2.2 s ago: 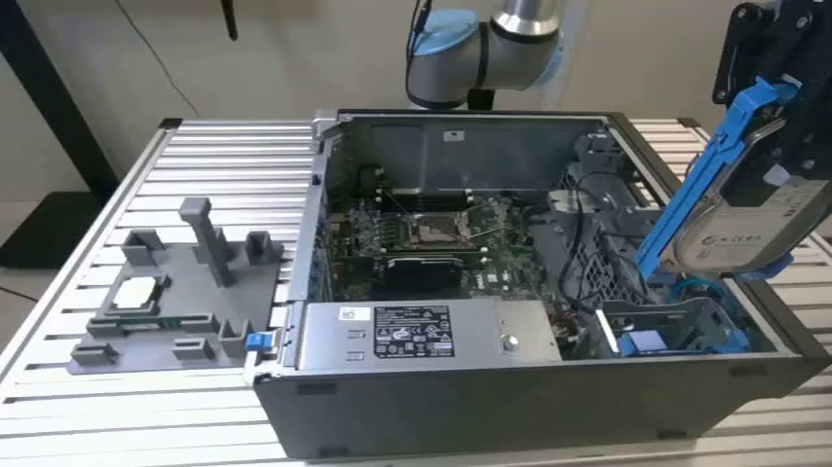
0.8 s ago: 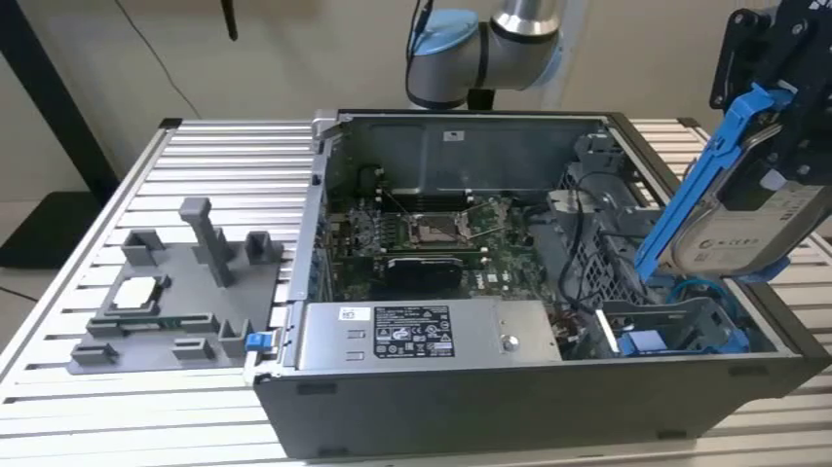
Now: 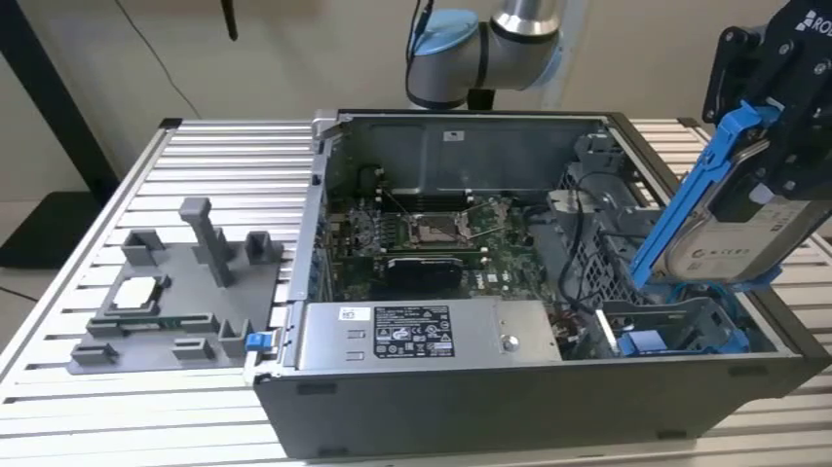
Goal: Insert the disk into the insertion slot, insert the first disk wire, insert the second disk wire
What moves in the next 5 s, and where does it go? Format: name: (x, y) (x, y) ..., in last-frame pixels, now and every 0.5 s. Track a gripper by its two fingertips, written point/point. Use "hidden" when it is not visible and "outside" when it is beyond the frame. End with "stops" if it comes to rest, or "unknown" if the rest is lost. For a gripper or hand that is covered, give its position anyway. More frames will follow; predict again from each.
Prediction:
hard disk in blue caddy: (742, 209) (738, 215) (736, 220) (733, 225) (729, 230) (729, 231) (727, 233) (723, 239) (720, 245) (718, 250) (715, 257)
gripper: (718, 206)/(718, 206) (714, 212)/(714, 212) (710, 217)/(710, 217) (706, 220)/(706, 220) (703, 226)/(703, 226) (702, 226)/(702, 226) (700, 229)/(700, 229) (694, 234)/(694, 234) (691, 238)/(691, 238) (690, 244)/(690, 244) (689, 251)/(689, 251)

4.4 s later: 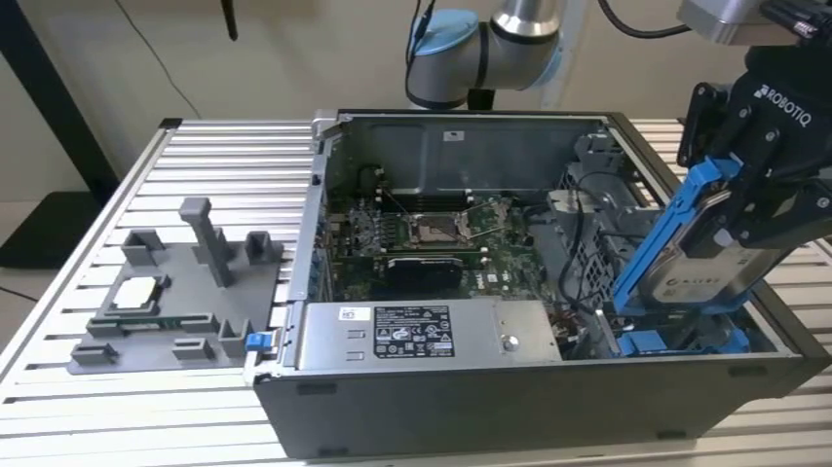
hard disk in blue caddy: (719, 249) (716, 256) (712, 262) (709, 267) (706, 272) (702, 278) (697, 285) (693, 291) (692, 291) (688, 296) (679, 306)
gripper: (690, 243)/(690, 243) (689, 250)/(689, 250) (687, 257)/(687, 257) (683, 263)/(683, 263) (677, 265)/(677, 265) (671, 271)/(671, 271) (666, 278)/(666, 278) (662, 283)/(662, 283) (661, 285)/(661, 285) (647, 236)/(695, 322) (648, 234)/(696, 320)

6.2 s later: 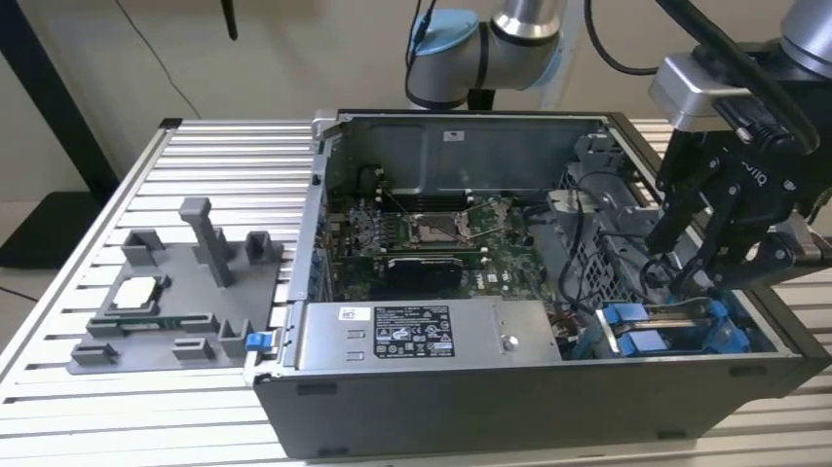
gripper: (655, 219)/(704, 304) (659, 213)/(707, 296) (654, 204)/(701, 285) (651, 200)/(696, 278) (649, 201)/(696, 279) (648, 202)/(698, 280) (648, 203)/(701, 281) (651, 203)/(704, 280) (650, 201)/(703, 278) (648, 200)/(700, 276) (645, 199)/(696, 275)

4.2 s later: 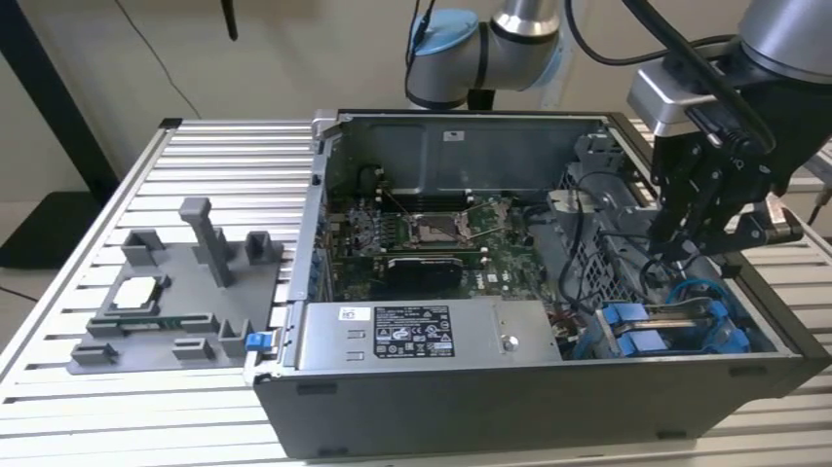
black disk cable: (637, 240) (637, 239) (637, 239) (637, 239) (637, 239) (637, 239) (637, 239) (639, 239) (643, 241) (648, 245) (653, 248)
gripper: (649, 200)/(702, 277) (647, 199)/(698, 276) (644, 198)/(696, 275) (644, 198)/(695, 274) (648, 210)/(686, 265) (661, 243)/(661, 243) (661, 243)/(661, 243) (665, 244)/(665, 244) (671, 247)/(671, 247) (677, 253)/(677, 253) (684, 262)/(684, 262)

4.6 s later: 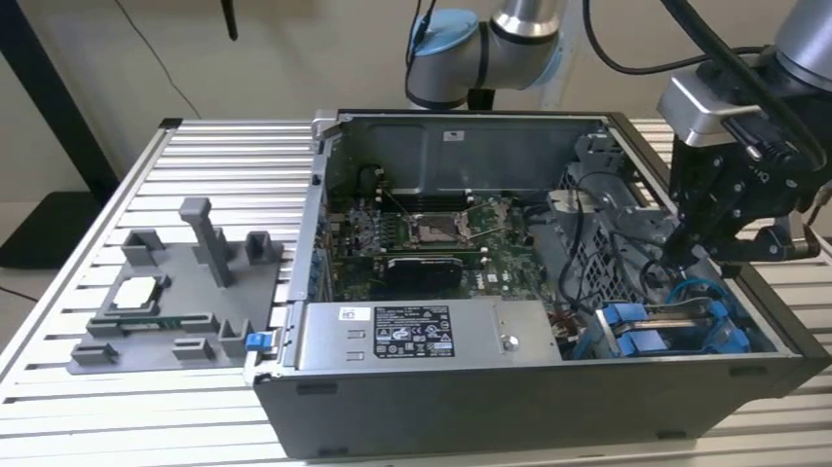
black disk cable: (649, 245) (654, 249) (657, 252) (659, 254) (661, 256) (662, 258) (663, 259) (663, 261) (665, 261) stops
gripper: (678, 255)/(678, 255) (686, 265)/(686, 265) (692, 273)/(692, 273) (694, 276)/(694, 276) (696, 279)/(696, 279) (697, 283)/(697, 283) (695, 287)/(695, 287) (695, 286)/(695, 286) (698, 286)/(698, 286) (705, 287)/(705, 287) (705, 288)/(705, 288)

